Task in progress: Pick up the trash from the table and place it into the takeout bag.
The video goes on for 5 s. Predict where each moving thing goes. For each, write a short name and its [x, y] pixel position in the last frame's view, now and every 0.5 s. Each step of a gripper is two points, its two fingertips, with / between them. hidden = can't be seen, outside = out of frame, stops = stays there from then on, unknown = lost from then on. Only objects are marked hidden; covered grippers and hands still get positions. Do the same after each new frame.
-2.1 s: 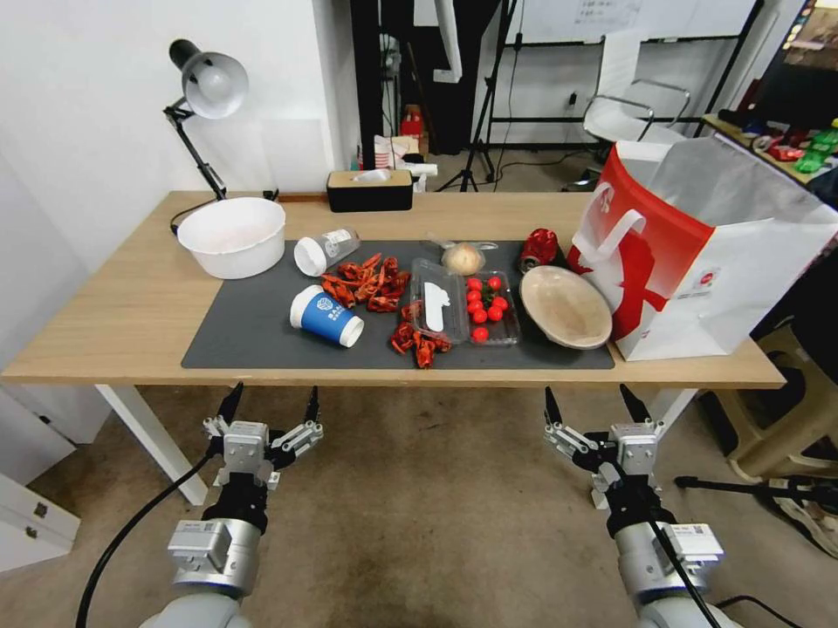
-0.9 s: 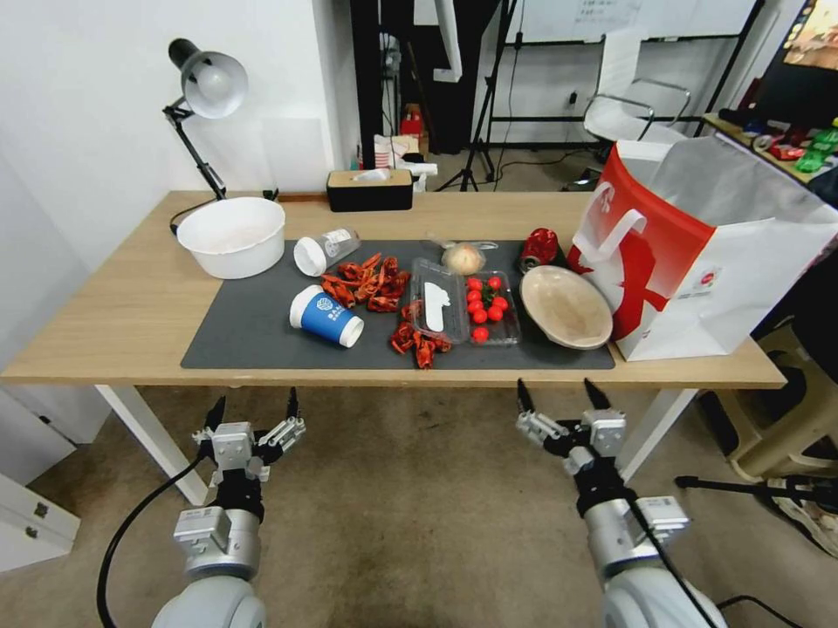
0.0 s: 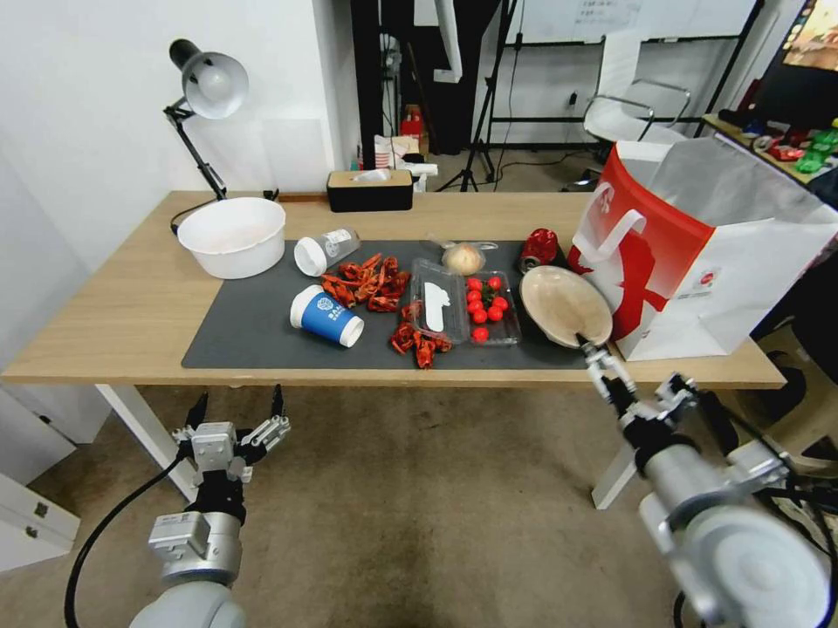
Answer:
beige paper bowl: [566, 307] [566, 307] [566, 307] [566, 307] [559, 294] [540, 262] [661, 147] hidden hidden hidden hidden
robot's left gripper: [208, 394]/[278, 386] [215, 395]/[284, 389] [208, 400]/[277, 393] [202, 402]/[273, 393] [198, 403]/[270, 393] [192, 400]/[267, 392] [194, 402]/[268, 394] [207, 407]/[279, 400] [204, 404]/[276, 398] stops
robot's right gripper: [605, 374]/[583, 333] [596, 356]/[584, 308] [586, 352]/[573, 304] [584, 344]/[577, 315] [593, 324]/[592, 322] [585, 286]/[585, 286] [714, 181]/[714, 181] [820, 155]/[820, 154] [815, 176]/[775, 167] [773, 184]/[706, 168] [659, 317]/[595, 321]

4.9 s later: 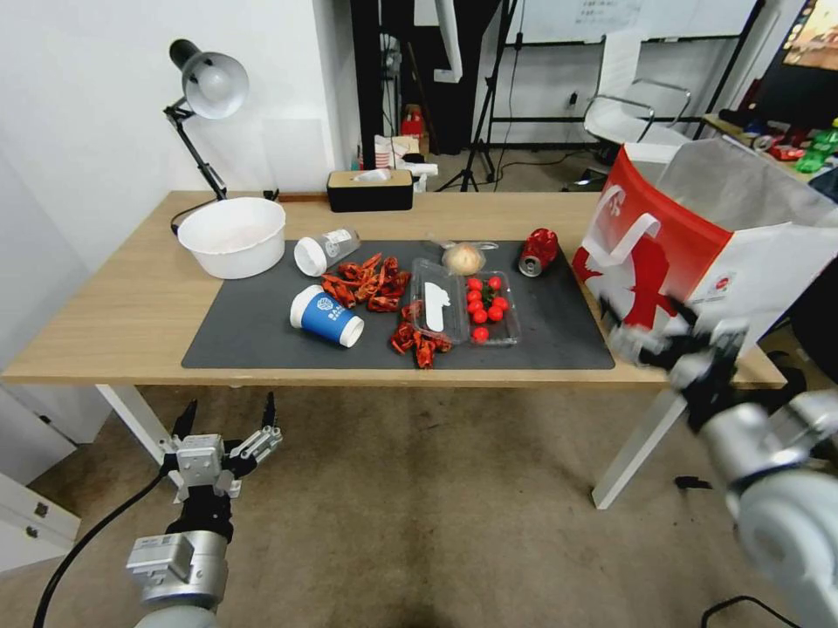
robot's right gripper: [673, 285]/[606, 287] [624, 398]/[567, 400] [615, 406]/[559, 409] [616, 404]/[560, 406] [599, 371]/[540, 378] [585, 310]/[527, 317] [596, 257]/[537, 255] [580, 259]/[526, 252] [553, 255]/[503, 247] [558, 241]/[507, 232] [554, 241]/[506, 233]

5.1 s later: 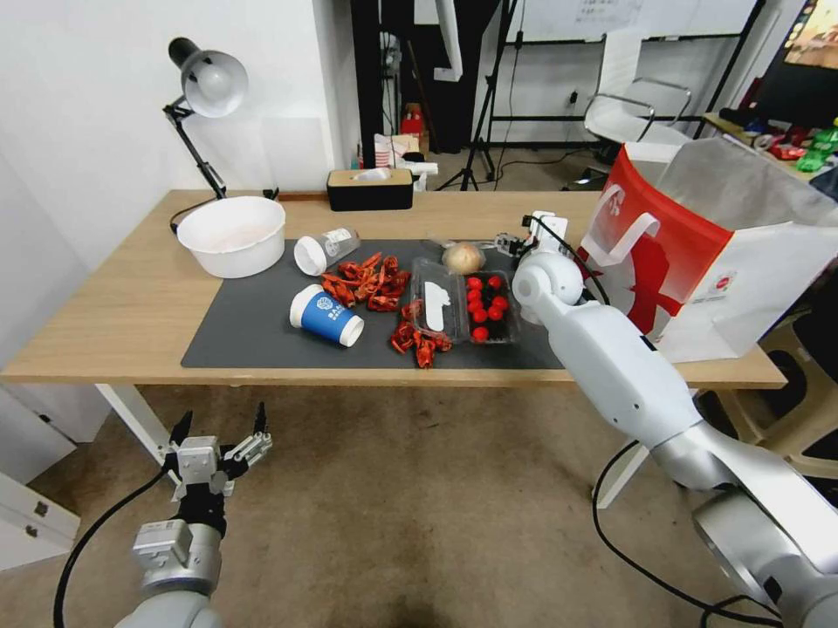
crushed red soda can: [538, 251] [538, 251] [538, 251] [538, 251] [538, 251] hidden hidden hidden [546, 178] [604, 132] [718, 108]
robot's left gripper: [193, 411]/[262, 404] [194, 411]/[263, 404] [190, 411]/[260, 403] [187, 410]/[257, 402] [186, 411]/[256, 403] [183, 410]/[253, 402] [183, 409]/[254, 401] [179, 406]/[251, 398] [173, 409]/[245, 400] stops
robot's right gripper: [554, 239]/[507, 231] [555, 237]/[507, 230] [554, 245]/[508, 238] [558, 250]/[512, 243] [564, 258]/[519, 249] [559, 263]/[527, 256] [552, 264]/[529, 258] [551, 230]/[526, 225] [540, 214]/[512, 210] [587, 175]/[555, 171] [762, 124]/[717, 115]

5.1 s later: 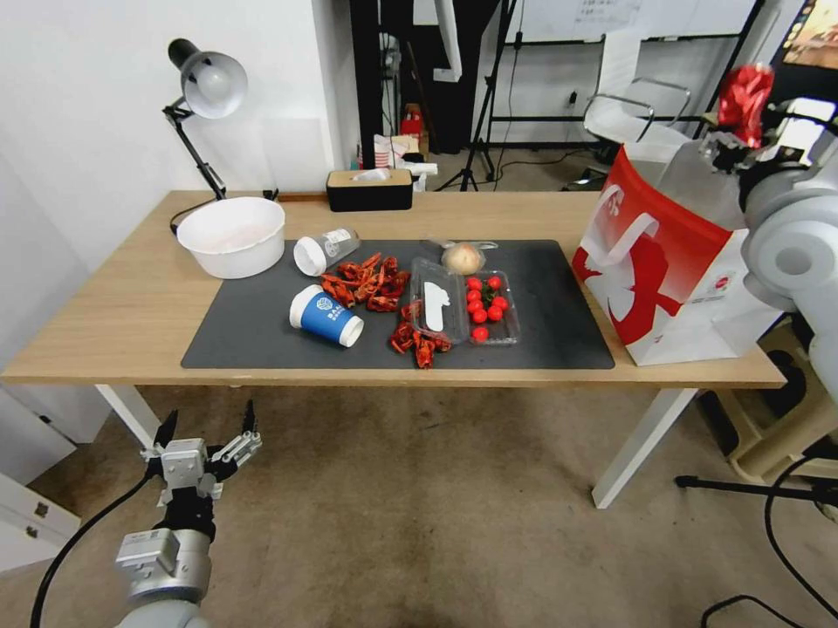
robot's right gripper: [769, 133]/[719, 123] [783, 156]/[705, 139] [710, 148]/[641, 139] [649, 228]/[583, 238] [654, 352]/[593, 355] [627, 378]/[570, 379] [621, 378]/[564, 381] [604, 374]/[549, 378] [551, 311]/[497, 322] [512, 268]/[461, 273] [499, 239]/[450, 239]

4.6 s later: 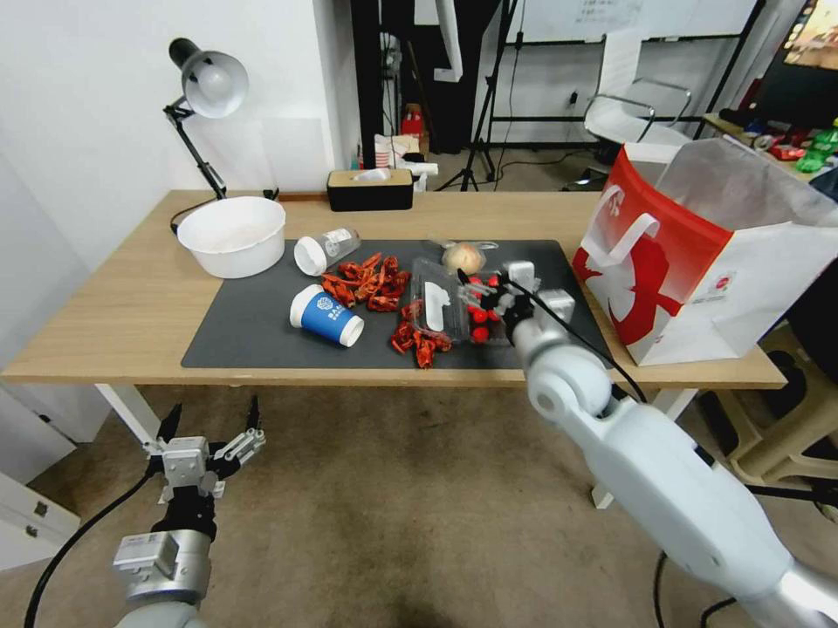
bun in clear wrapper: [462, 256] [462, 256] [462, 256] [462, 256] [462, 256] [462, 256] [469, 257] [478, 248] [488, 204] [587, 141] [677, 130]
robot's right gripper: [510, 263]/[459, 266] [497, 239]/[449, 239] [489, 234]/[443, 235] [480, 239]/[436, 240] [493, 249]/[449, 251] [492, 253]/[449, 255] [485, 261]/[458, 261] [484, 253]/[475, 253] [479, 209]/[474, 209] [575, 121]/[569, 121] [700, 141]/[689, 140]

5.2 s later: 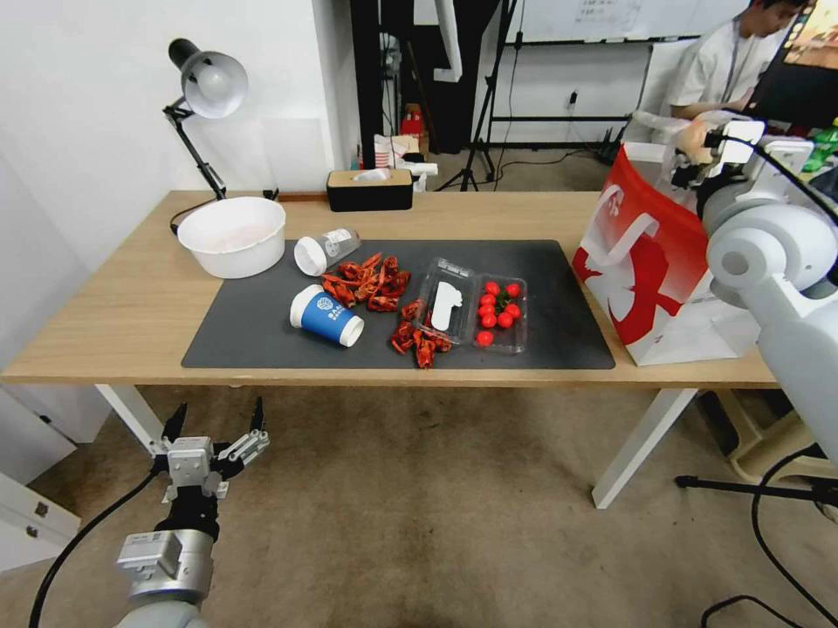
robot's left gripper: [187, 404]/[259, 399] [183, 401]/[256, 396] [182, 398]/[256, 393] [180, 397]/[254, 392] [180, 397]/[254, 392] [175, 399]/[250, 393] [183, 399]/[256, 394] [184, 401]/[256, 396] [184, 400]/[256, 395] [238, 352]/[290, 334] [277, 339]/[316, 311]
robot's right gripper: [710, 147]/[683, 145] [733, 156]/[668, 151] [749, 155]/[673, 149] [746, 149]/[670, 143] [711, 161]/[638, 155] [659, 244]/[593, 253] [632, 364]/[575, 368] [632, 381]/[575, 382] [631, 380]/[575, 382] [628, 368]/[571, 372] [626, 363]/[568, 369]

